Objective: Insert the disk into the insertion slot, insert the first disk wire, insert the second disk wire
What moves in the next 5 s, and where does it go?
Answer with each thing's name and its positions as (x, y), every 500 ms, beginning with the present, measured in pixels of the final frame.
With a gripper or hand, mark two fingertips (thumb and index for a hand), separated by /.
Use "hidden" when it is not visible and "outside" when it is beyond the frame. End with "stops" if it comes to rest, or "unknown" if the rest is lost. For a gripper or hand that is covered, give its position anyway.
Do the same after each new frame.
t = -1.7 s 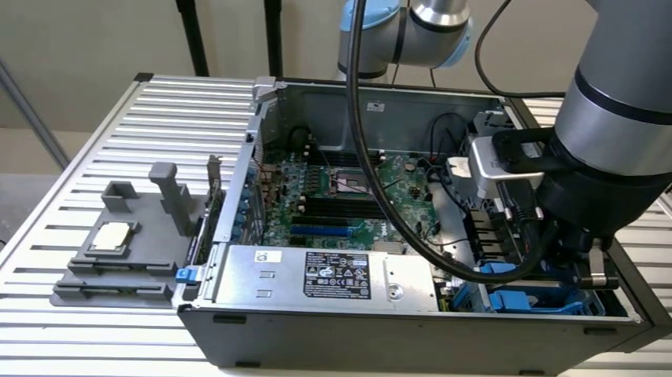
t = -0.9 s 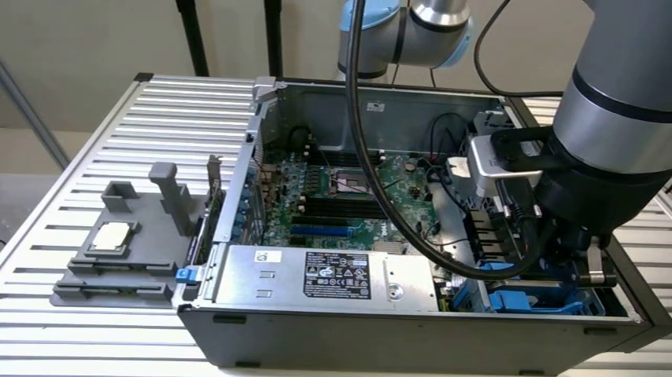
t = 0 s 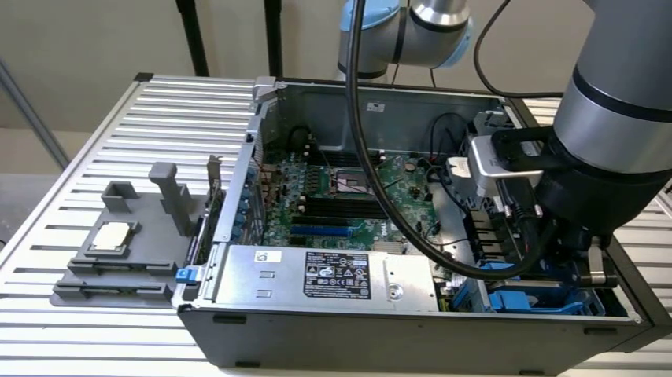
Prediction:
gripper: (538, 263)/(540, 269) (538, 264)/(540, 270) (537, 265)/(539, 270) (537, 266)/(539, 271) (537, 259)/(541, 272) (530, 257)/(535, 270) (511, 256)/(515, 269) (494, 255)/(498, 268) (488, 256)/(489, 261) stops

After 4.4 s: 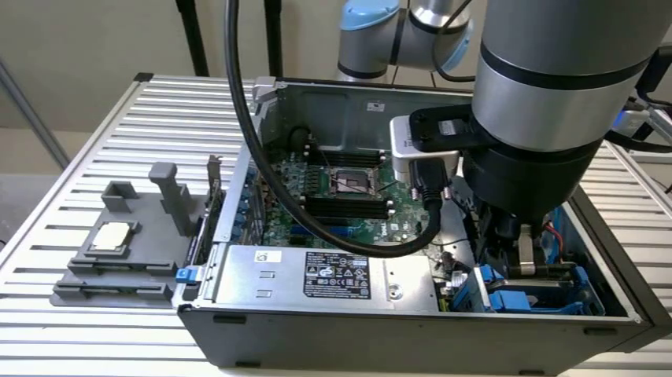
gripper: (488, 258)/(488, 259) (490, 258)/(490, 258) (491, 258)/(491, 258) (491, 258)/(492, 258) (493, 257)/(493, 258) (499, 256)/(500, 257) (501, 256)/(501, 257) (502, 256)/(502, 257) (502, 256)/(503, 256) (508, 248)/(508, 249) (511, 245)/(511, 245)

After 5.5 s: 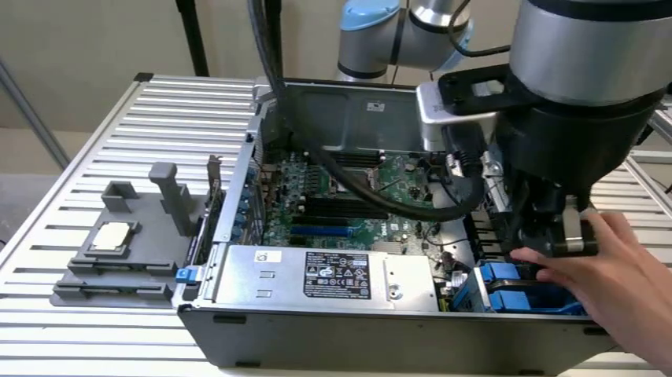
hard disk in blue caddy: (529, 287) (529, 287) (529, 287) (529, 287) (529, 287) (537, 284) (575, 272) (614, 259) (652, 246) (668, 245) (670, 251)
red and black power cable: hidden hidden (542, 229) (542, 230) (549, 231) stops
human hand: (539, 275)/(512, 253) (549, 260)/(534, 227) (554, 256)/(546, 224) (552, 269)/(543, 255) (571, 264)/(556, 254) (593, 258)/(575, 248) (603, 262)/(600, 246) (613, 266)/(625, 244) (623, 270)/(649, 242) outside outside
gripper: (522, 240)/(522, 241) (569, 219)/(569, 220) (611, 199)/(612, 199) (615, 197)/(615, 197) stops

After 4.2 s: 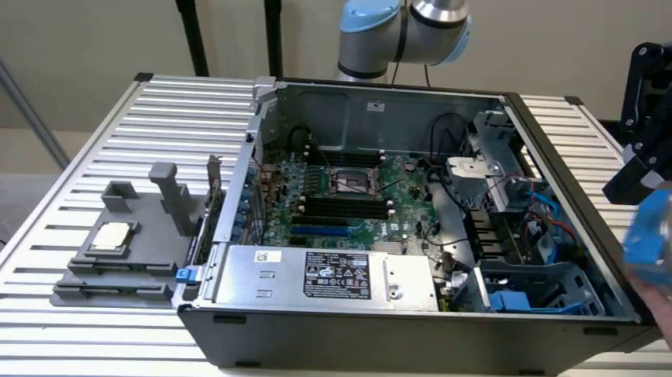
hard disk in blue caddy: (668, 241) (669, 247) (670, 253) (670, 260) (670, 266) (670, 300) (665, 292) (653, 258) (639, 239) (624, 220) (617, 209)
human hand: (627, 271)/(659, 241) outside outside outside outside outside outside outside outside outside (658, 240)/(636, 247)
gripper: (619, 197)/(620, 198) (620, 197)/(620, 198) (620, 197)/(621, 198) (621, 197)/(621, 198) (621, 197)/(621, 198) (616, 191)/(627, 205) (610, 180)/(636, 214) (606, 171)/(646, 222) stops

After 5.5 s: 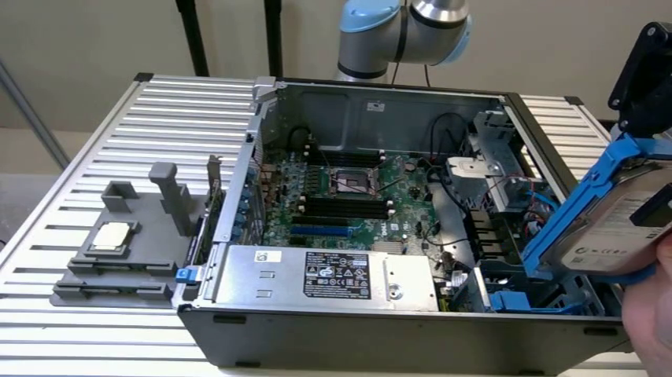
human hand: (663, 241)/(638, 248) (664, 243)/(640, 249) (665, 247)/(642, 252) (666, 251)/(646, 256) (668, 256)/(650, 260) (669, 260)/(653, 265) outside outside outside outside outside
gripper: (608, 174)/(645, 220) (611, 179)/(640, 216) (614, 184)/(635, 212) (616, 187)/(633, 209) stops

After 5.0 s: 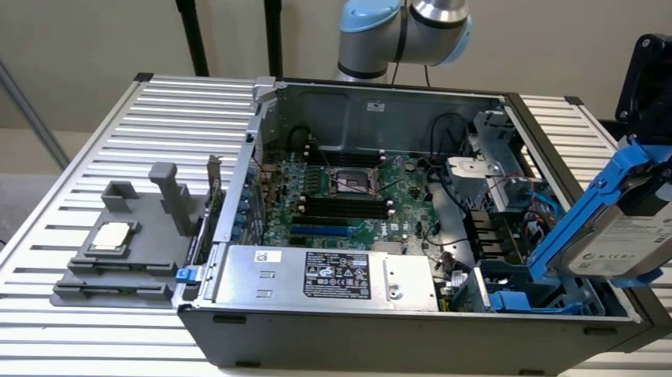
hard disk in blue caddy: (627, 216) (607, 215) (591, 214) (586, 213) (584, 214) (583, 214) (583, 213) (584, 212) (582, 216) (580, 219) (578, 222)
gripper: (618, 187)/(636, 209) (598, 186)/(614, 208) (580, 185)/(596, 207) (575, 184)/(590, 206) (574, 185)/(588, 208) (575, 188)/(589, 210) (572, 185)/(586, 208) (575, 185)/(589, 207) (573, 188)/(587, 211) (571, 193)/(584, 215) (570, 197)/(583, 219)

